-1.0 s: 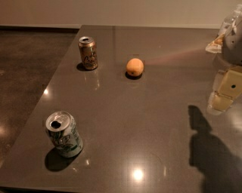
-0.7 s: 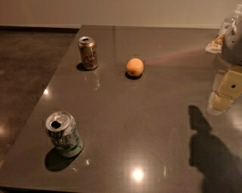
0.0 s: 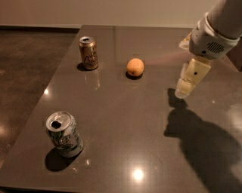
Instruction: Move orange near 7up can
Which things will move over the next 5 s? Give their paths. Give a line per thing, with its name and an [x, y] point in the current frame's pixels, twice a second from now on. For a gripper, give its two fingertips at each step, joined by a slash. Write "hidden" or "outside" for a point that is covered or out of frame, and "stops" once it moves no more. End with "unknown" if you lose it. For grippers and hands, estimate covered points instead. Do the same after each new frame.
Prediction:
orange: [135, 67] [135, 67] [135, 67] [135, 67] [135, 67] [135, 67] [134, 70] [134, 71] [136, 74] [129, 85] [121, 96]
robot gripper: [180, 96]/[180, 46] [159, 90]/[164, 47] [145, 88]/[153, 49] [135, 85]/[145, 50] [130, 83]/[141, 50] [129, 81]/[137, 54] [129, 76]/[133, 63] [130, 78]/[133, 65] [133, 82]/[133, 67] [129, 95]/[124, 76] [122, 107]/[114, 86]

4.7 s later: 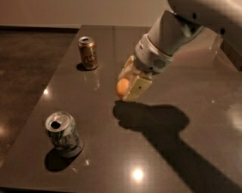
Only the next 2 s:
orange: [127, 89] [118, 100] [108, 111] [101, 120] [96, 124]
robot gripper: [128, 100]/[121, 79] [119, 111]/[110, 90] [110, 123]/[100, 100] [103, 132]/[91, 109] [99, 136]/[87, 112]

